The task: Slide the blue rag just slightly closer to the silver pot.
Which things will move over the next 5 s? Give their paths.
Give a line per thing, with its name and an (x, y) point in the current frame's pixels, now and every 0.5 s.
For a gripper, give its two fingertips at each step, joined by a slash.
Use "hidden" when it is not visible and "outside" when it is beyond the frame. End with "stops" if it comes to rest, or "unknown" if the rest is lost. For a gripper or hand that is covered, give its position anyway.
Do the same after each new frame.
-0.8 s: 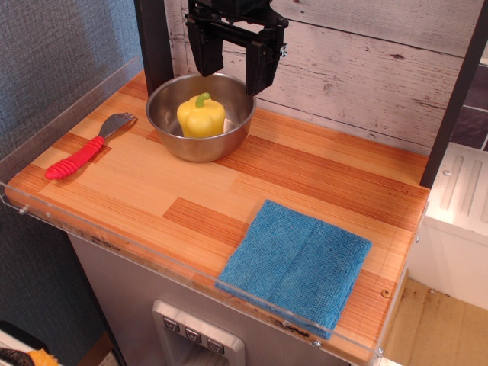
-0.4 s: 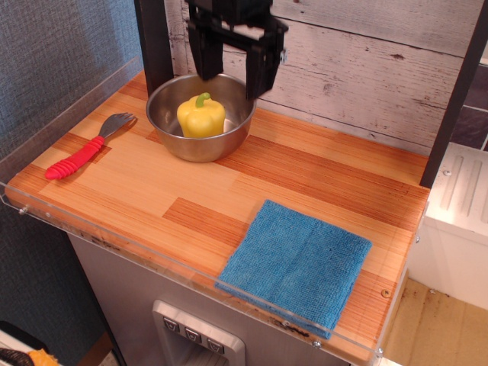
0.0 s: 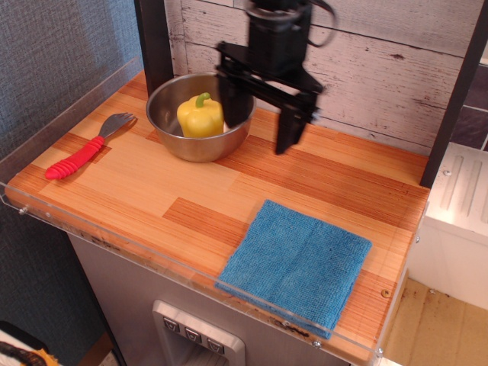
blue rag: (296, 266) (296, 266) (296, 266) (295, 266) (294, 265) (265, 254) (245, 246) stops
black robot gripper: (235, 126)/(284, 152) (269, 199)/(322, 232) (278, 245)/(330, 285) (263, 265)/(313, 307) (236, 274)/(282, 307) (208, 262)/(253, 294) (162, 241)/(206, 271) (106, 209)/(150, 237) (92, 173)/(136, 201) (118, 154)/(161, 181) (118, 156)/(161, 181)

